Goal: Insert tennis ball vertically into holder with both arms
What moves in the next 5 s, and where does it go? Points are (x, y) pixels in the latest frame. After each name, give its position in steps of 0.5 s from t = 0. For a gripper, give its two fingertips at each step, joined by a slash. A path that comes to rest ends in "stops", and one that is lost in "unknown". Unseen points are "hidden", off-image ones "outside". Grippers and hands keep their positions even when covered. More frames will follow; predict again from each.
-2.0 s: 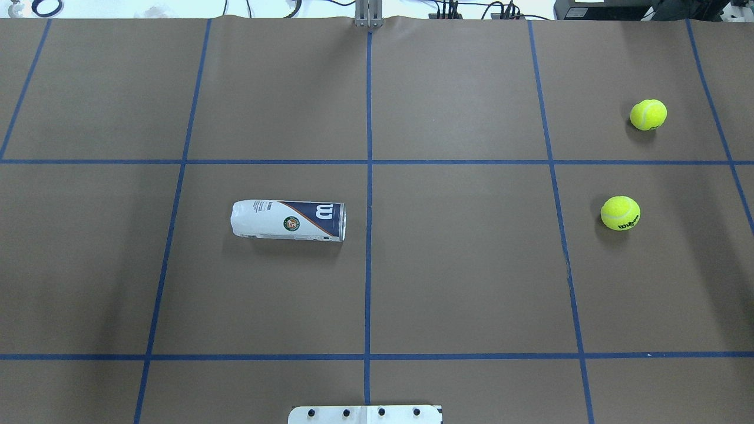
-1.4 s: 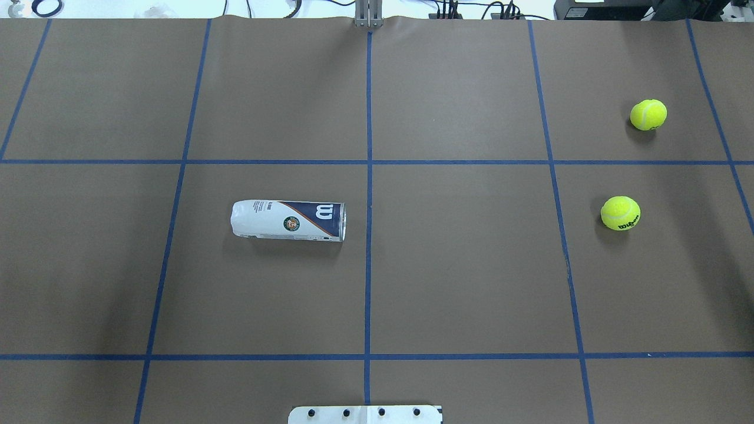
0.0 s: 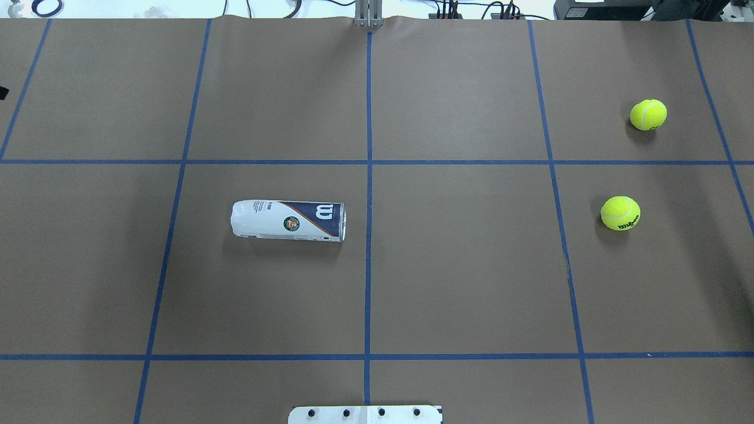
robot's left gripper: outside/(5, 95) (117, 63)/(139, 97) (237, 70)/(254, 110) (291, 122)/(302, 166) (316, 156)/(317, 203) (325, 172)/(322, 218) (332, 181)/(329, 226) (335, 187)/(332, 231) (335, 195)/(332, 238) (336, 203)/(334, 246) (337, 206)/(334, 248)

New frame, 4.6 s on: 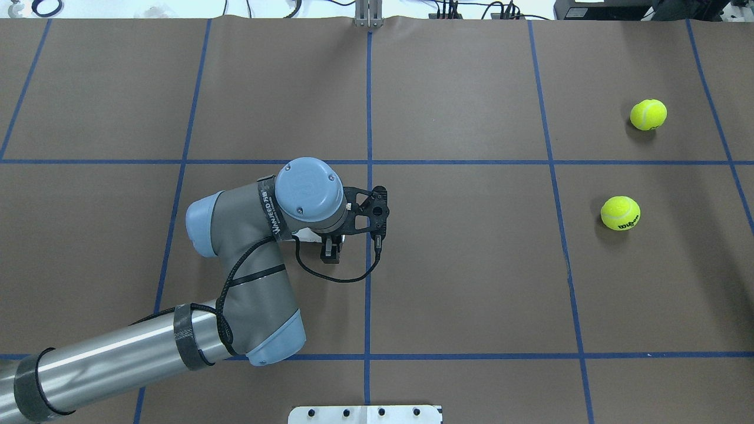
white tennis ball can: (289, 220) (289, 221) (292, 221) (292, 219) (290, 214) (290, 210) (304, 200) (337, 180) (385, 163) (418, 146) (401, 133)
robot's left gripper: (336, 204)/(334, 247) (337, 206)/(334, 248) (338, 206)/(336, 248) (342, 204)/(339, 245) (338, 195)/(335, 236) (338, 195)/(334, 233) (349, 189)/(346, 223) (381, 153)/(381, 193) (428, 125)/(436, 169) (453, 100)/(465, 149) (418, 90)/(432, 134)

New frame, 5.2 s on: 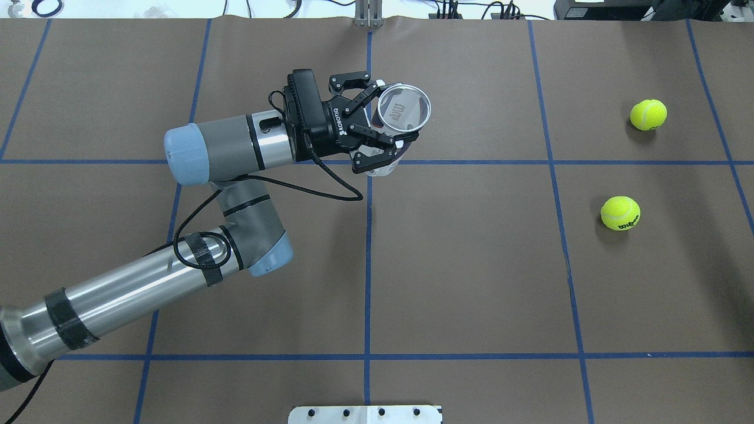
white tennis ball can: (392, 130) (378, 148) (379, 160) (377, 171) stops
robot's left gripper: (405, 91)/(419, 134) (381, 111)/(395, 148) (382, 120)/(396, 157) (378, 134)/(391, 170) (376, 137)/(390, 173) (373, 133)/(388, 171) stops
robot's right gripper: outside outside outside outside outside outside outside outside outside (749, 141)/outside (652, 157)/(695, 162)

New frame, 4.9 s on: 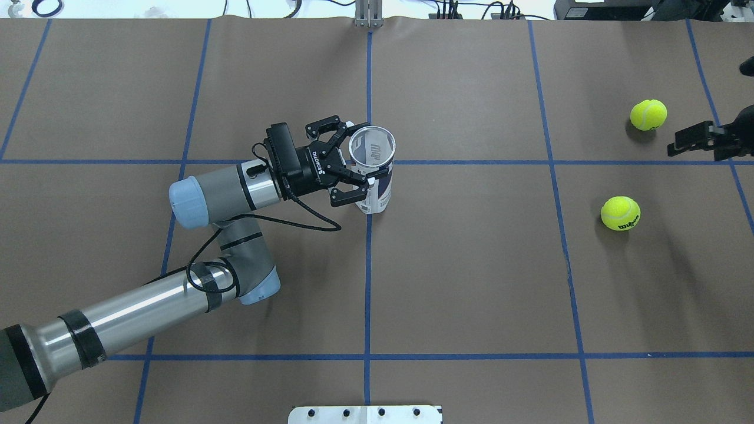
yellow Wilson tennis ball: (620, 213) (620, 213) (620, 213) (620, 213) (619, 212) (597, 196) (557, 166) (509, 134) (455, 112) (402, 93) (386, 102)
robot's right gripper: (671, 151)/(715, 155) (614, 173)/(656, 179) (596, 194)/(638, 198) (599, 211)/(642, 212) (597, 217)/(638, 217) (590, 211)/(620, 211) (547, 177)/(577, 179) (485, 136)/(520, 144) (431, 111)/(469, 126) (379, 90)/(417, 107) (360, 103)/(398, 119)

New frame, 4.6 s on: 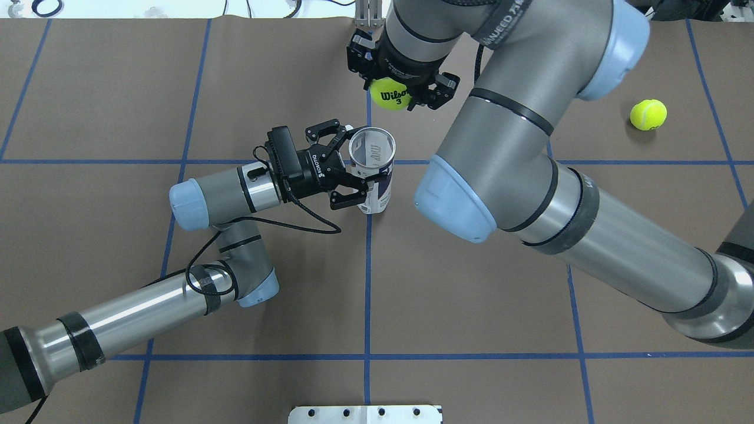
yellow Wilson tennis ball: (391, 90) (384, 105) (377, 121) (375, 147) (377, 182) (378, 198) stops
robot's right gripper: (371, 88)/(409, 105) (358, 109)/(396, 124) (354, 122)/(392, 136) (345, 118)/(398, 137) (346, 117)/(399, 136) (397, 98)/(452, 110) (481, 79)/(536, 82) (538, 64)/(591, 61) (581, 52)/(629, 46) (624, 49)/(668, 41) (645, 68)/(686, 61)

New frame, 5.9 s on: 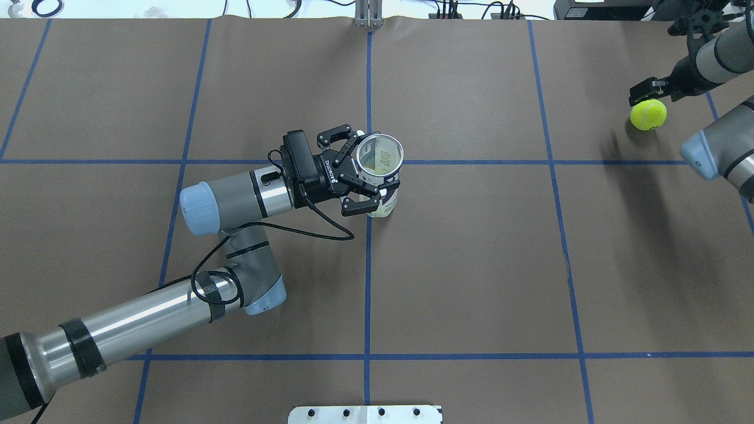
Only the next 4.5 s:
yellow tennis ball: (648, 114) (647, 113) (645, 111) (623, 92) (585, 86) (530, 90) (452, 109) (396, 131) (381, 149) (379, 173)
robot's right gripper: (631, 102)/(670, 97) (630, 119)/(667, 113) (628, 116)/(656, 112) (604, 97)/(632, 96) (570, 85)/(600, 90) (511, 87)/(545, 99) (426, 104)/(462, 120) (374, 126)/(411, 142) (362, 129)/(401, 145) (355, 125)/(407, 146)

